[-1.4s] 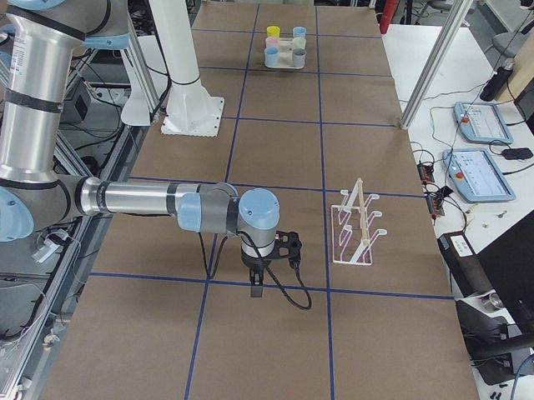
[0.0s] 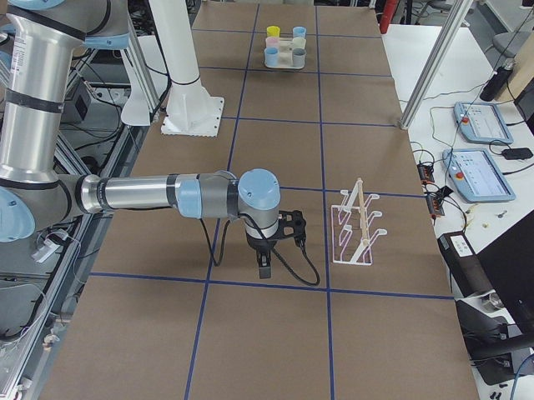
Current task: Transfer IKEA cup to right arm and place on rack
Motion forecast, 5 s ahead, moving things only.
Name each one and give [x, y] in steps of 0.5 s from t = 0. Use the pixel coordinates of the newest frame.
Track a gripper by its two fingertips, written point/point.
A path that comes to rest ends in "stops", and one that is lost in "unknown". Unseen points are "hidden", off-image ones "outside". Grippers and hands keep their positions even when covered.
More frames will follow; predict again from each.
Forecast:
robot's left gripper: outside outside outside outside outside [310, 1]/[303, 8] [305, 13]/[299, 20] [302, 21]/[296, 27] [301, 26]/[297, 30] stops
robot's right gripper: [263, 246]/[265, 275] [279, 225]/[286, 253] [288, 214]/[294, 242] [292, 197]/[300, 223] [289, 174]/[297, 198] [289, 159]/[295, 180] [288, 157]/[295, 178] [288, 157]/[294, 178] [287, 157]/[294, 178] [287, 157]/[294, 178] [290, 149]/[298, 170]

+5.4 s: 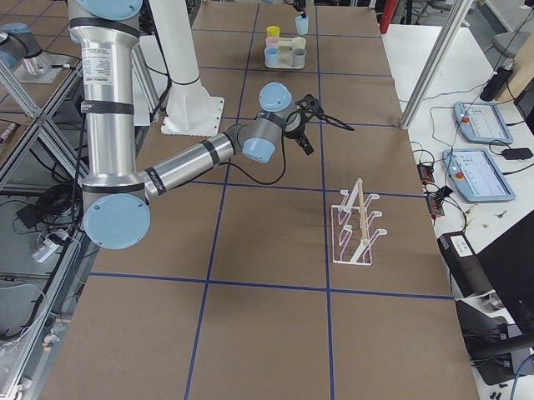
light blue cup: [302, 25] [302, 13] [301, 3] [298, 16] [292, 30] [285, 46] [284, 51] [284, 55] [284, 59] stops
robot's left gripper: [303, 18]/[303, 18] [306, 2]/[306, 2] outside [300, 11]/[300, 11] [293, 30]/[293, 30] [285, 43]/[285, 42] [283, 51]/[283, 51] [283, 55]/[283, 55] stops
robot's right gripper: [296, 133]/[309, 151] [301, 123]/[318, 137] [294, 124]/[314, 134] [285, 101]/[305, 109] [278, 80]/[296, 86] [274, 70]/[293, 75] [273, 68]/[292, 73] [273, 67]/[291, 72] [272, 66]/[291, 71] [273, 66]/[290, 71] [273, 66]/[286, 69]

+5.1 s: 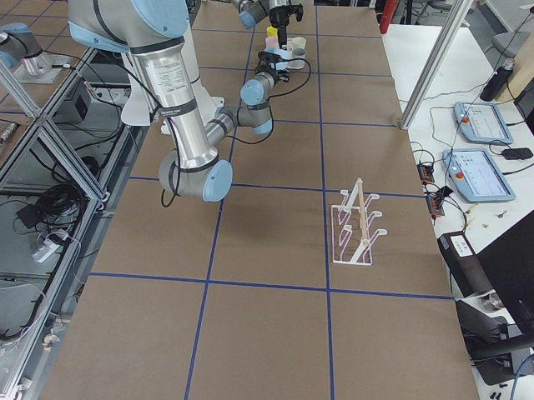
light blue cup: [283, 60] [299, 72] [315, 83] [334, 99] [360, 126] [386, 153] [392, 181] [388, 202] [382, 208] [380, 210] [378, 211]
robot's left gripper: [284, 57]/[284, 56] [290, 53]/[290, 47] [300, 34]/[298, 33] [302, 13]/[295, 17] [298, 8]/[291, 13] stops
robot's right gripper: [273, 66]/[286, 69] [275, 69]/[289, 72] [298, 85]/[311, 88] [328, 110]/[342, 109] [357, 138]/[373, 130] [387, 165]/[402, 150] [397, 196]/[410, 181] [388, 210]/[401, 195] [383, 219]/[395, 205] [381, 220]/[392, 206] [378, 220]/[389, 206]

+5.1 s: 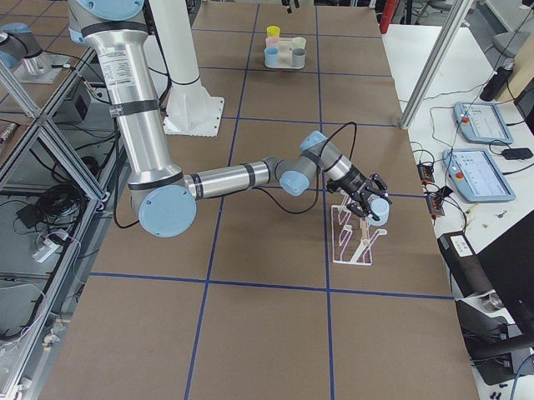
cream white cup: [299, 44] [299, 44] [299, 44] [299, 44] [299, 44] [299, 44] [299, 44] [299, 44] [300, 44] [301, 42] [302, 30]
robot's left gripper: [297, 9]/[290, 14] [297, 8]/[290, 13] [297, 8]/[290, 13] [297, 8]/[290, 13] [300, 9]/[294, 15] [304, 19]/[300, 24] [304, 31]/[301, 37] [303, 36]/[302, 41] [303, 39]/[302, 40] [303, 36]/[303, 36] [306, 22]/[306, 22]
robot's right gripper: [379, 220]/[389, 206] [376, 221]/[390, 201] [375, 207]/[391, 186] [353, 180]/[375, 166] [325, 143]/[345, 148] [308, 127]/[325, 136] [305, 126]/[322, 136] [305, 126]/[322, 135] [305, 125]/[322, 134] [304, 123]/[321, 132] [297, 112]/[315, 120]

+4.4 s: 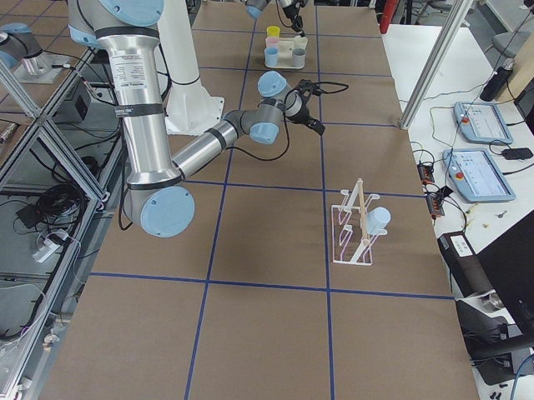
cream white cup: [300, 43] [302, 31] [303, 19] [297, 26] [291, 32] [282, 46] [282, 51] [281, 55] [281, 57] [283, 58] [286, 59]
robot's left gripper: [303, 37]/[303, 37] [306, 24]/[306, 24] [306, 10]/[306, 10] [302, 12]/[302, 12] [295, 27]/[295, 27] [286, 40]/[286, 40] [283, 46]/[283, 46] [283, 51]/[283, 51] stops
robot's right gripper: [304, 124]/[321, 133] [299, 114]/[316, 123] [286, 89]/[304, 96] [272, 79]/[290, 84] [266, 69]/[285, 73] [267, 70]/[285, 74] [267, 69]/[285, 73] [266, 67]/[285, 71] [266, 65]/[285, 69] [268, 65]/[285, 68] [271, 65]/[284, 68]

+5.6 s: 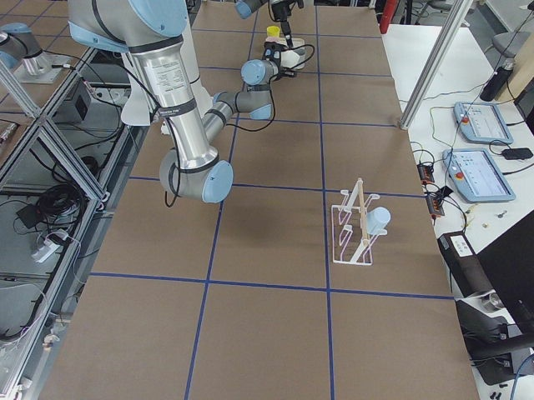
cream white cup: [290, 60] [314, 82] [339, 105] [363, 130] [378, 155] [380, 173] [380, 185] [376, 190] [373, 198] [371, 203] [371, 203]
robot's left gripper: [290, 48]/[289, 46] [302, 21]/[298, 27] outside/[301, 3] outside outside/[295, 0] stops
robot's right gripper: [280, 68]/[293, 71] [300, 84]/[314, 84] [331, 112]/[346, 106] [365, 138]/[380, 125] [377, 170]/[391, 156] [383, 190]/[396, 176] [380, 195]/[392, 182] [376, 199]/[388, 186] [373, 203]/[385, 191] [369, 204]/[385, 187] [371, 180]/[388, 162]

